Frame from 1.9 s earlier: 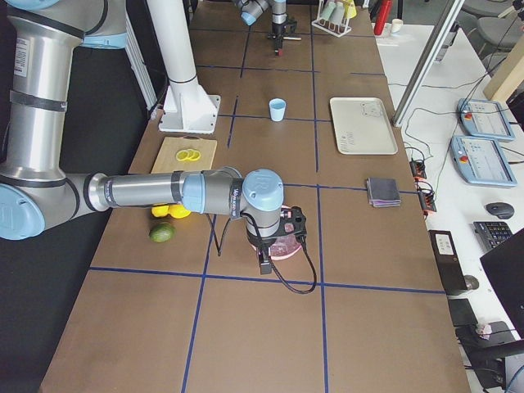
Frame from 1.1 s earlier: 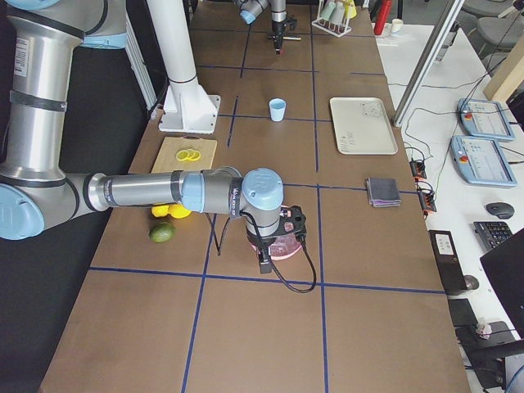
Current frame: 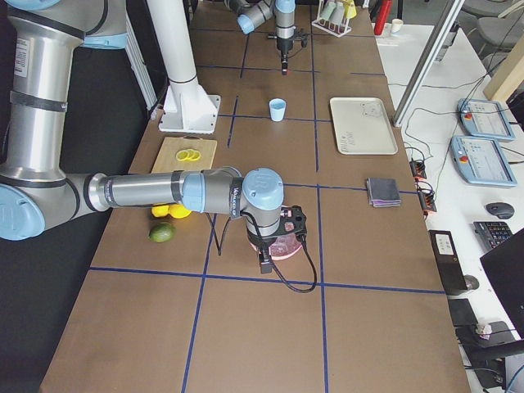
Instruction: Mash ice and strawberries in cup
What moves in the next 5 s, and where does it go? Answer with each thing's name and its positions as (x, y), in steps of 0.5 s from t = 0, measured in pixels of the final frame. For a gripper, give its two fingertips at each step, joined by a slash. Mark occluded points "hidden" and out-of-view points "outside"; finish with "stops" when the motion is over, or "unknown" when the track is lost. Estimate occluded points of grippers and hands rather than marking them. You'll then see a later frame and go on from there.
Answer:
red strawberry: (284, 72) (283, 88) (281, 93) (278, 98) hidden hidden hidden hidden hidden hidden hidden
robot's left gripper: (284, 71)/(284, 75) (280, 91)/(280, 94) (275, 96)/(275, 100) (276, 90)/(278, 100) (281, 76)/(280, 86) (290, 44)/(285, 53) (297, 11)/(292, 18) outside/(291, 3) (296, 1)/(292, 8) (296, 13)/(294, 20) (293, 25)/(291, 32)

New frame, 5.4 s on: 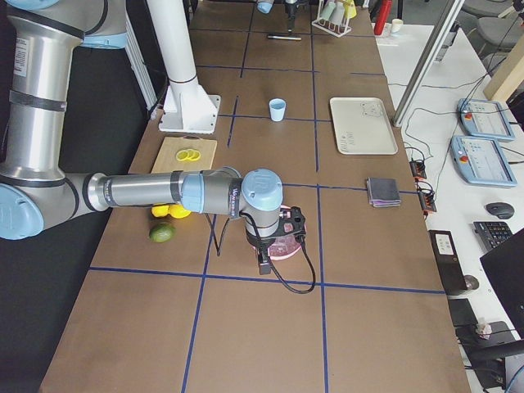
steel muddler with black tip: (284, 37) (284, 37) (284, 37) (285, 37) (290, 36) (295, 37) (298, 43) (301, 48) (299, 54) (292, 62) (285, 70)
robot's left gripper: (291, 31)/(289, 37) (290, 34)/(287, 40) (289, 35)/(287, 42) (290, 38)/(288, 43) (292, 40)/(292, 42) (304, 38)/(303, 40) (321, 32)/(317, 33) (318, 38)/(314, 38) (306, 49)/(301, 49) (302, 50)/(296, 51) (290, 65)/(284, 66)

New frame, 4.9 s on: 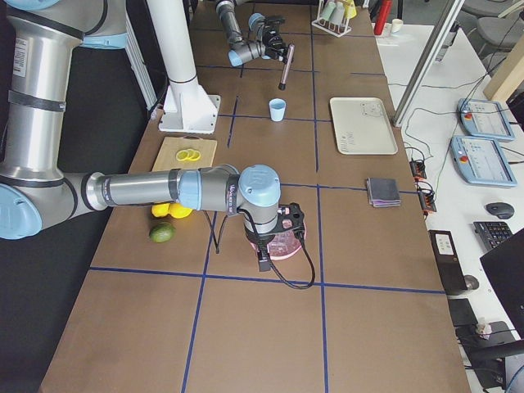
steel muddler with black tip: (287, 67) (281, 77) (281, 84) (280, 89) (281, 90) (285, 82) (288, 75) (292, 70) (296, 66) (300, 61) (301, 50)
robot's left gripper: (292, 60)/(287, 61) (286, 71)/(280, 73) (284, 79)/(279, 80) (283, 84)/(278, 85) (284, 85)/(278, 87) (283, 77)/(277, 78) (290, 65)/(284, 67) (299, 65)/(294, 67) (304, 62)/(300, 65) (307, 62)/(303, 65) (310, 51)/(306, 55)

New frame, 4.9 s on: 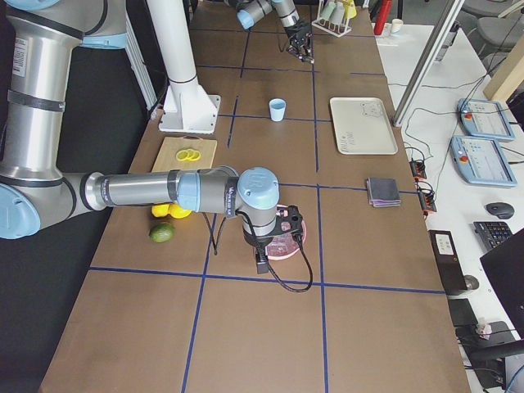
steel muddler with black tip: (301, 56) (300, 35) (298, 16) (295, 21) (293, 26) (290, 31) (287, 35) stops
robot's left gripper: (309, 56)/(305, 59) (312, 37)/(308, 40) (306, 19)/(304, 22) (299, 19)/(298, 22) (299, 26)/(298, 29) (293, 35)/(293, 38) (291, 37)/(290, 41) (291, 33)/(289, 42) (296, 15)/(292, 23) outside outside

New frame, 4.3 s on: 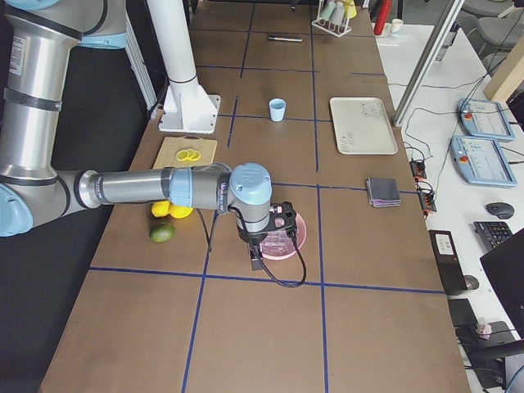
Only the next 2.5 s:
robot's left gripper: outside/(292, 5) outside stops

